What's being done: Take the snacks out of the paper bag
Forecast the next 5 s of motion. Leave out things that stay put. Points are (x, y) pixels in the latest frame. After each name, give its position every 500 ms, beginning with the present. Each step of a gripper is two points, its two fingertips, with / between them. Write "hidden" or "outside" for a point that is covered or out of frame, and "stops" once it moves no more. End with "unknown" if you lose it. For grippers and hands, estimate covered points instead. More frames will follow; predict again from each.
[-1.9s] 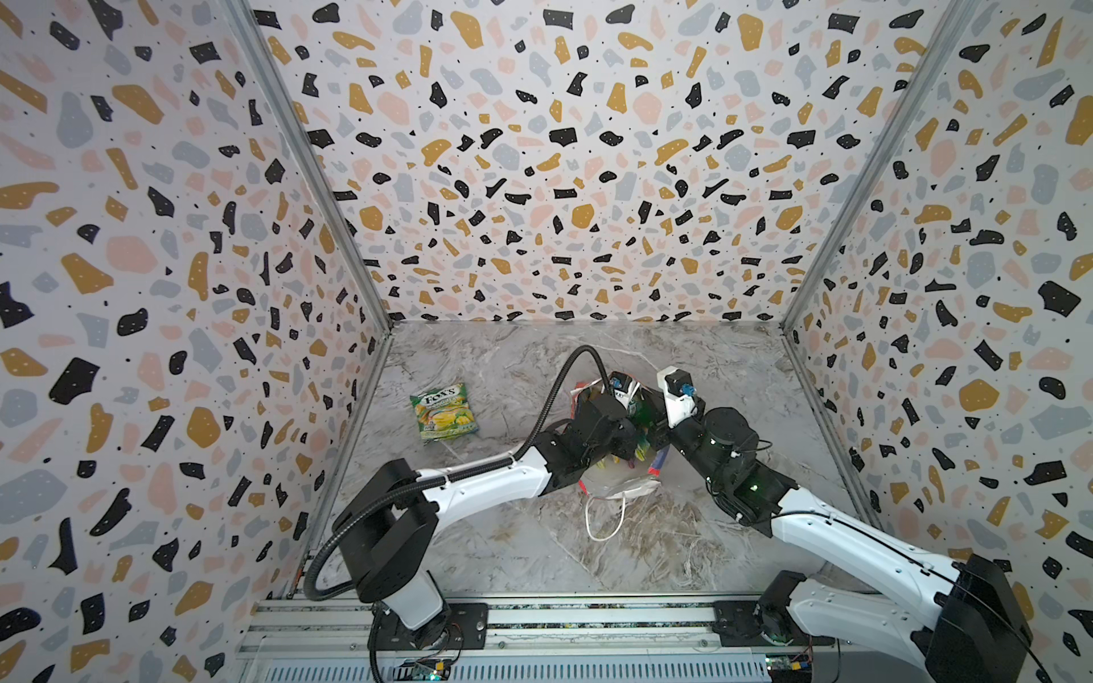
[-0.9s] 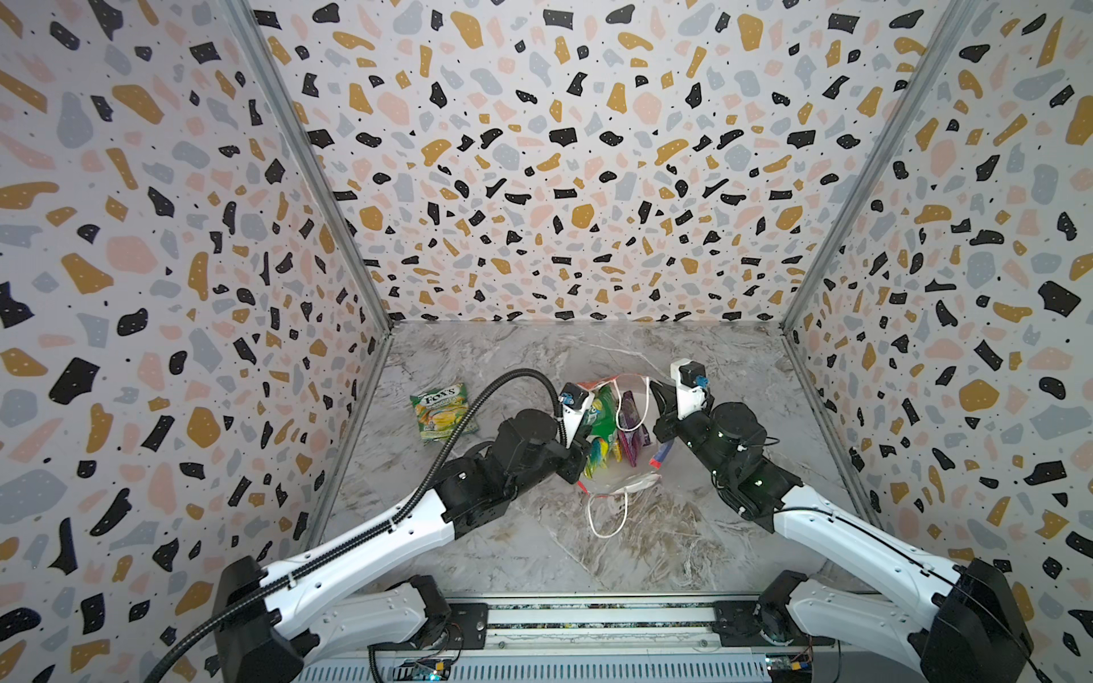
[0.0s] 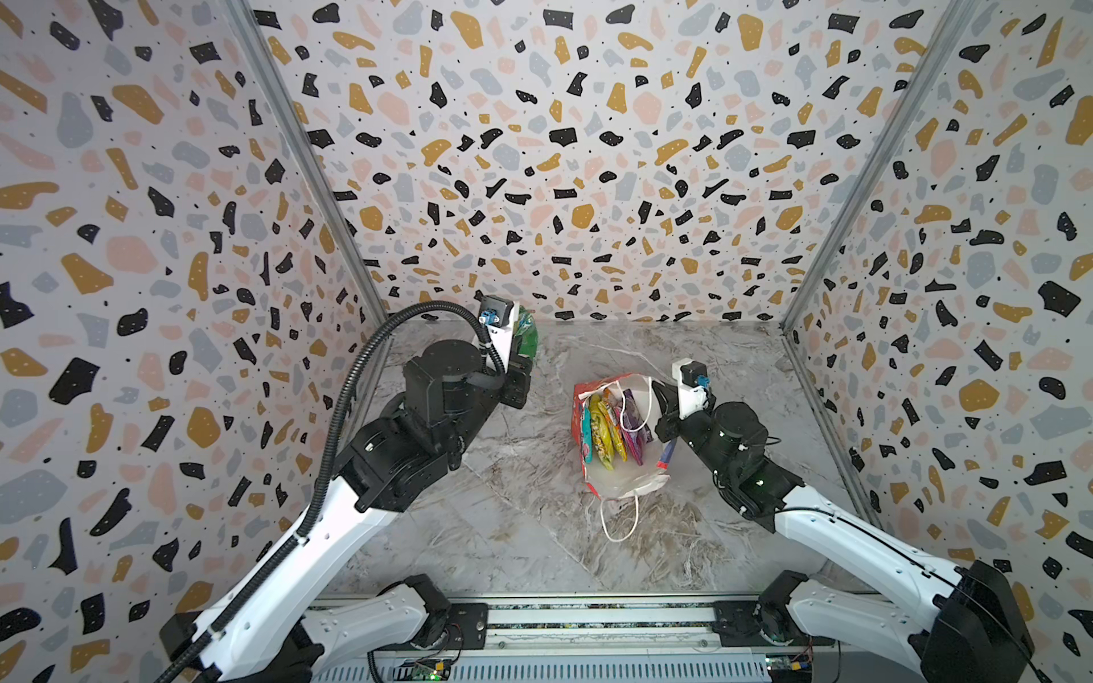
green candy packet: (519, 341) (495, 390) (490, 405) hidden (483, 415) stops
robot's left gripper: (522, 339)/(523, 339) (507, 374)/(507, 374) (515, 376)/(516, 376) (505, 396)/(506, 396) (502, 397)/(514, 403) (498, 352)/(528, 358) (539, 365)/(570, 374) (566, 399)/(597, 419) (588, 421)/(621, 453) (627, 432)/(653, 456) (628, 432)/(653, 448)

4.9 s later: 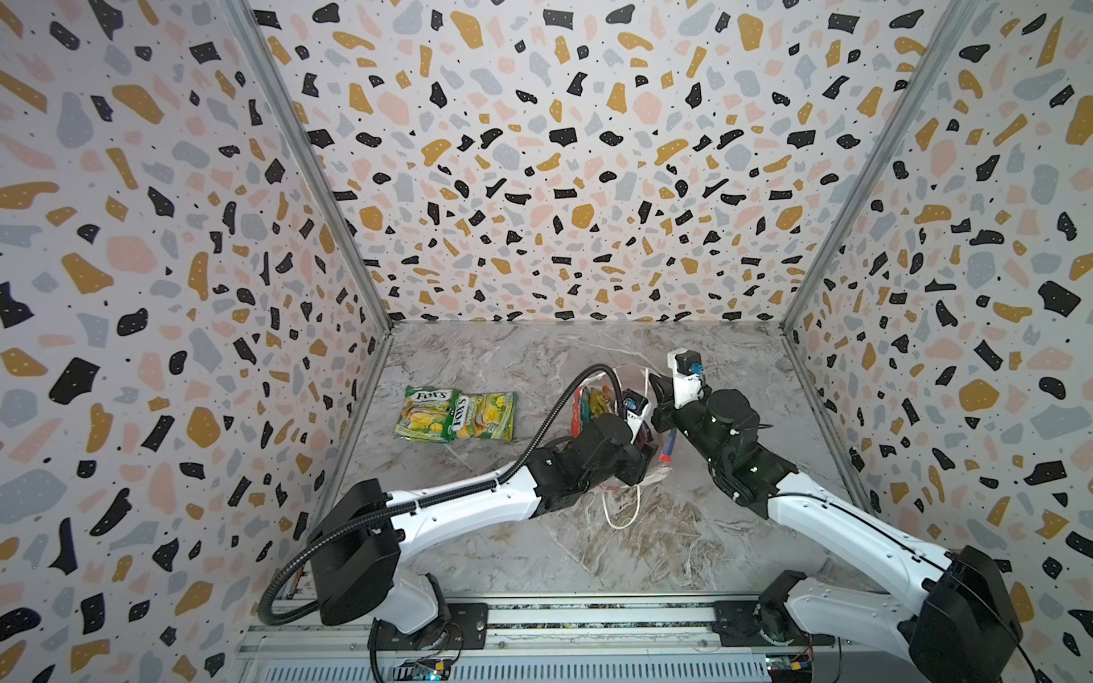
purple candy packet: (635, 425) (635, 425) (635, 425) (635, 426) hidden hidden hidden (638, 423) (629, 418) (616, 422) (601, 419)
robot's left gripper: (631, 432)/(657, 448) (620, 430)/(644, 444) (618, 422)/(642, 434) (617, 418)/(639, 428) (622, 419)/(643, 429) (628, 417)/(648, 426) (637, 418)/(641, 420) (634, 413)/(635, 413) (633, 399)/(633, 400) (614, 402)/(614, 403) (604, 394)/(604, 395)

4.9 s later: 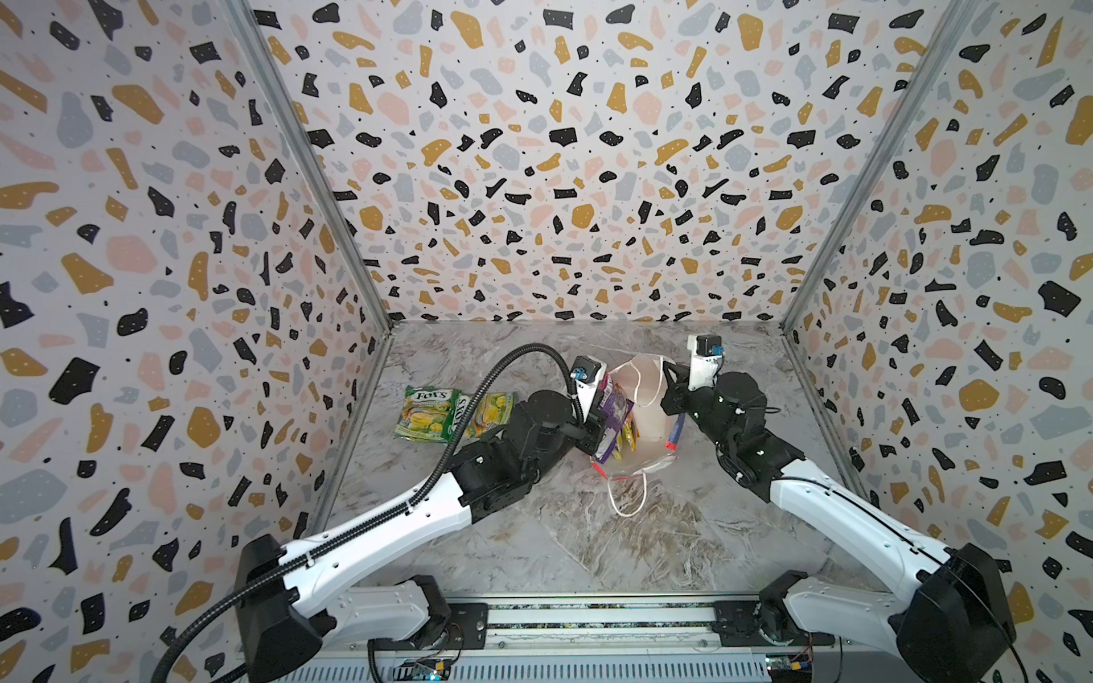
purple candy packet: (608, 422) (582, 411) (538, 446) (520, 478) (521, 483) (503, 490) (492, 495) (484, 492) (473, 487) (473, 485) (465, 482)
robot's left gripper: (603, 394)/(603, 395) (594, 384)/(594, 385) (505, 336)/(506, 336) (518, 439)/(541, 442) (510, 453)/(539, 457) (466, 466)/(490, 459) (479, 458)/(516, 455) (460, 473)/(494, 470) (455, 449)/(492, 442) (480, 485)/(517, 483) (457, 480)/(490, 476)

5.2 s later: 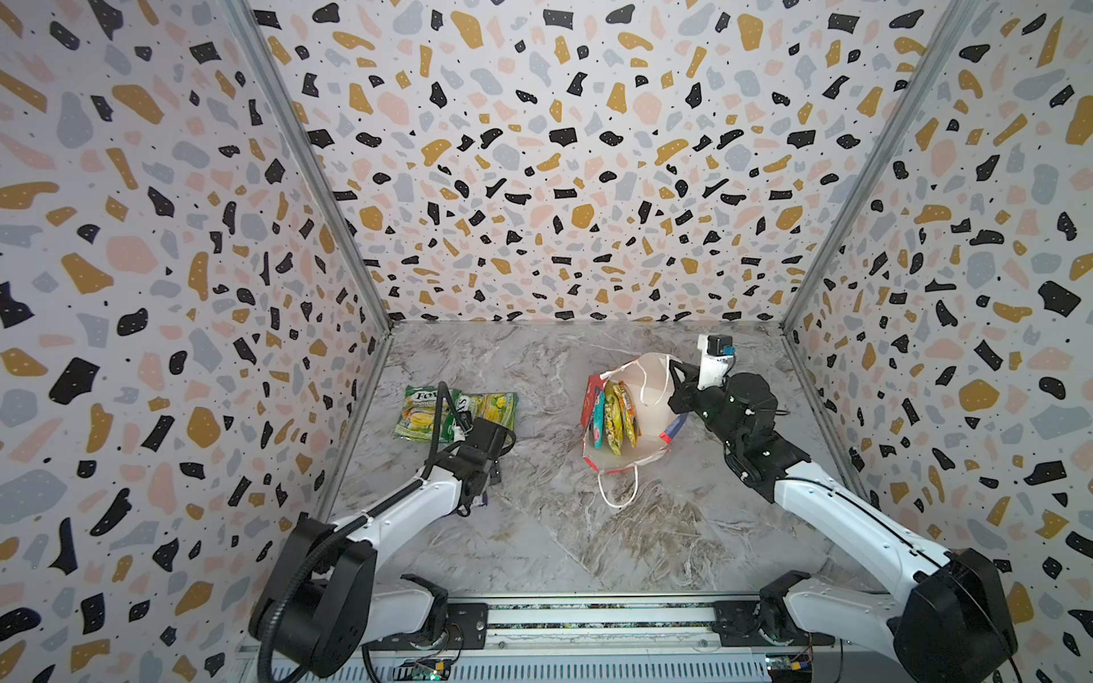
purple candy packet: (458, 480) (453, 478) (435, 476) (430, 476) (429, 475) (429, 475) (429, 475) (428, 475) (425, 474) stops
robot's left gripper: (450, 471)/(485, 465) (444, 481)/(485, 468) (422, 486)/(460, 468) (421, 465)/(452, 448) (413, 492)/(413, 491) (406, 508)/(407, 507) (396, 491)/(397, 490) (411, 477)/(411, 477) (412, 499)/(413, 498) (401, 471)/(401, 470) (466, 472)/(467, 471)

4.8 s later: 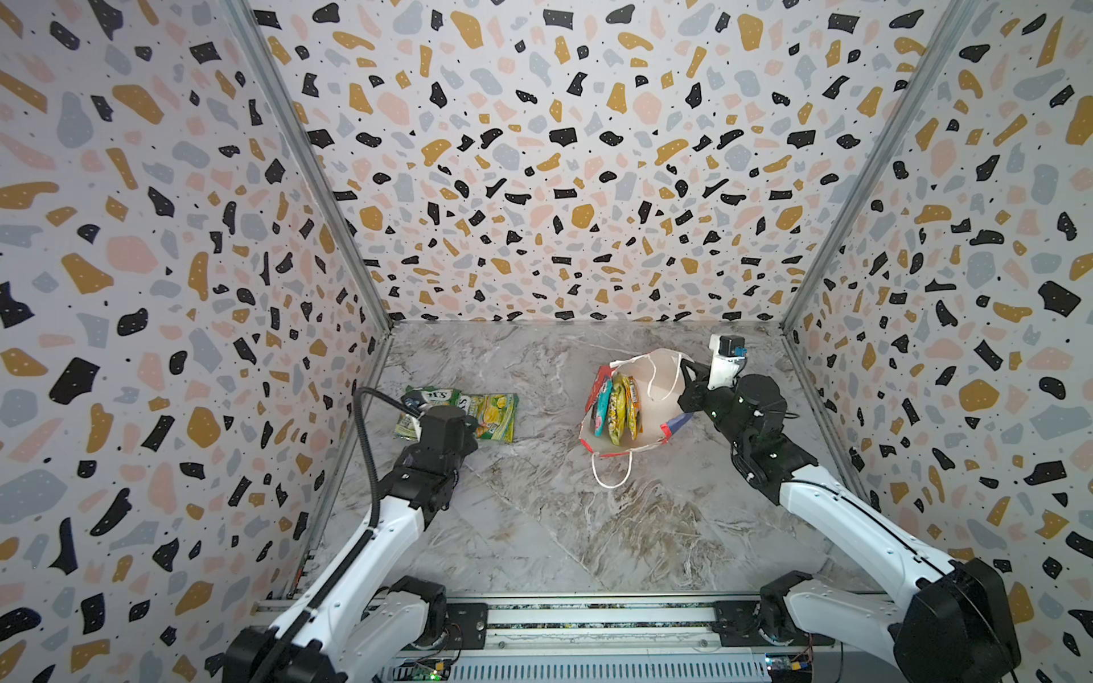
paper bag: (634, 401) (632, 403) (631, 407) (631, 415) (630, 418) stops
robot's left gripper: (448, 431)/(448, 430) (462, 480)/(462, 480) (451, 472)/(452, 472) (498, 391)/(499, 391) (583, 433)/(587, 435) (627, 432)/(633, 437) (620, 424)/(635, 433) (621, 419)/(635, 425) (622, 413)/(635, 418) (617, 410)/(625, 413) (640, 440)/(643, 443)
robot's right gripper: (683, 361)/(684, 361) (682, 361)/(682, 361) (679, 362)/(679, 362) (658, 377)/(658, 377) (638, 393)/(638, 393) (645, 388)/(646, 387) (648, 386)/(648, 385) stops

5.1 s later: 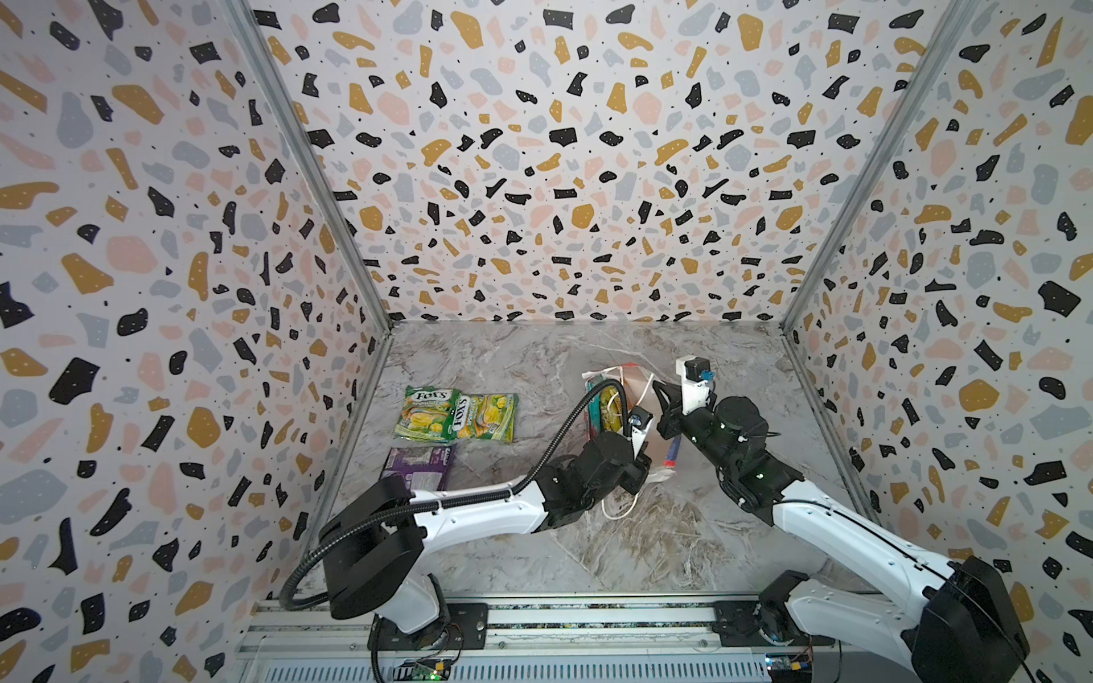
robot's left gripper: (644, 442)/(646, 444) (633, 440)/(637, 443) (632, 414)/(645, 419) (626, 419)/(641, 425) (620, 417)/(637, 423) (617, 415)/(636, 420) (630, 414)/(646, 419) (637, 417)/(638, 417) (640, 411)/(641, 411) (635, 411)/(636, 411) (611, 412)/(612, 413)

